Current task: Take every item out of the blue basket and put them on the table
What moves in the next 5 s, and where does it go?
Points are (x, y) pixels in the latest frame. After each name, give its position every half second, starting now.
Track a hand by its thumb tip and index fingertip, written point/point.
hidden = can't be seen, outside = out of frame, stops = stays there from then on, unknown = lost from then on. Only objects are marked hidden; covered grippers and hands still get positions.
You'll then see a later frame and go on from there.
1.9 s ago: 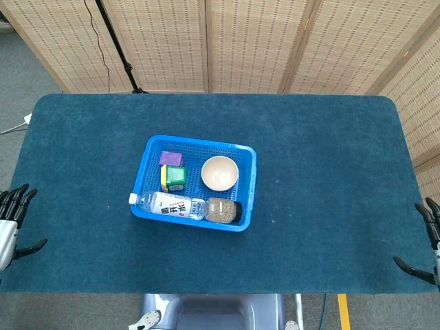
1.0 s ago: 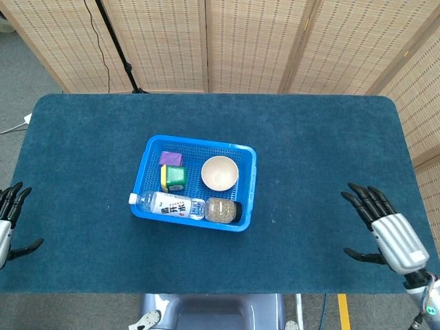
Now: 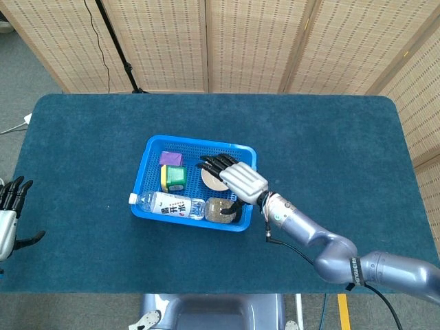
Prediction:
grain jar with black lid: (223, 210) (223, 210) (223, 210) (219, 210) (211, 201) (223, 175) (307, 163) (333, 192) (334, 199) stops
beige bowl: (220, 173) (220, 173) (220, 173) (225, 179) stops
clear water bottle: (168, 204) (168, 204) (168, 204) (165, 204) (160, 203) stops
left robot hand: (45, 232)/(32, 181) (44, 231)/(32, 181) (43, 230)/(31, 179) (43, 229)/(30, 179) (45, 230)/(31, 180) (46, 232)/(34, 181) (48, 233)/(38, 183) (52, 235)/(43, 184) (54, 235)/(46, 185) (52, 234)/(43, 183) (49, 231)/(38, 181)
right robot hand: (221, 212)/(197, 165) (221, 214)/(197, 173) (234, 219)/(207, 183) (230, 218)/(210, 191) (222, 210)/(208, 186) (233, 186)/(223, 161) (303, 164)/(303, 149) (315, 183)/(311, 164) (287, 185)/(277, 142) (244, 200)/(225, 159) (233, 205)/(218, 176)

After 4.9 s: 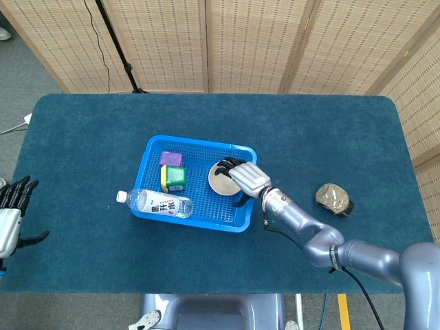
beige bowl: (227, 178) (228, 177) (229, 159) (271, 129) (313, 164) (307, 156) (307, 157) (310, 152) (302, 151) (306, 151) (307, 151)
clear water bottle: (157, 203) (158, 203) (158, 203) (157, 203) (157, 203) (157, 203) (157, 203) (157, 203) (158, 202) (157, 195) (137, 168)
left robot hand: (49, 232)/(38, 181) (47, 230)/(36, 180) (51, 233)/(42, 182) (52, 236)/(43, 185) (57, 235)/(49, 185) (89, 224)/(95, 174) (123, 221)/(142, 174) (141, 222)/(163, 176) (148, 218)/(168, 174) (152, 207)/(162, 182) (133, 182)/(137, 159)
right robot hand: (233, 206)/(215, 173) (234, 205)/(227, 188) (230, 183)/(230, 176) (267, 152)/(269, 147) (282, 175)/(270, 138) (316, 215)/(302, 167) (352, 246)/(344, 195) (371, 254)/(371, 203) (375, 252)/(381, 201) stops

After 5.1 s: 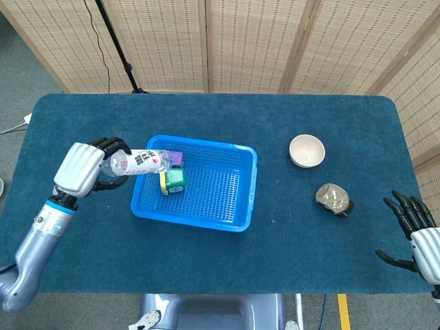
clear water bottle: (133, 162) (92, 143) (115, 127) (150, 122) (158, 123) stops
green container with yellow lid: (173, 181) (173, 181) (173, 181) (173, 181) (173, 181) (173, 181) (173, 181) (174, 175) (169, 167) (124, 148) (93, 157)
left robot hand: (128, 177)/(131, 153) (90, 155)/(89, 132) (92, 146)/(88, 104) (117, 174)/(123, 123) (140, 201)/(155, 155) (160, 197)/(173, 153) (165, 196)/(176, 162) (167, 188)/(169, 175) (165, 180)/(162, 169) (122, 163)/(116, 151) (97, 173)/(96, 124)
right robot hand: (376, 251)/(384, 199) (369, 255)/(374, 203) (365, 256)/(367, 204) (365, 255)/(367, 204) (366, 255)/(369, 203) (366, 254)/(368, 202) (365, 254)/(366, 202) (364, 254)/(365, 203) (364, 254)/(366, 202) (364, 258)/(365, 206) (362, 257)/(363, 205)

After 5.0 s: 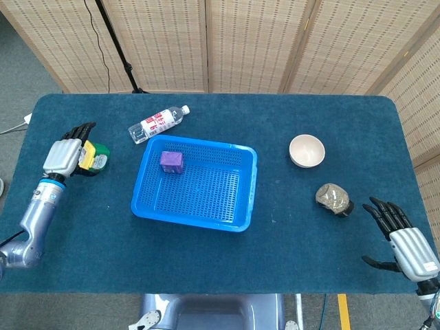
green container with yellow lid: (93, 157) (105, 151) stops
left robot hand: (97, 173)/(96, 124) (140, 190)/(150, 142) (173, 194)/(190, 155) (172, 188)/(188, 151) (174, 186)/(189, 150) (173, 186)/(189, 150) (171, 186)/(186, 152) (171, 185)/(184, 159) (177, 182)/(184, 167) (182, 177)/(185, 170) (175, 165)/(173, 157)
right robot hand: (362, 257)/(363, 205) (366, 255)/(368, 202) (369, 251)/(374, 199) (372, 247)/(377, 195) (372, 246)/(378, 194) (373, 246)/(378, 193) (372, 246)/(378, 194) (372, 246)/(377, 194) stops

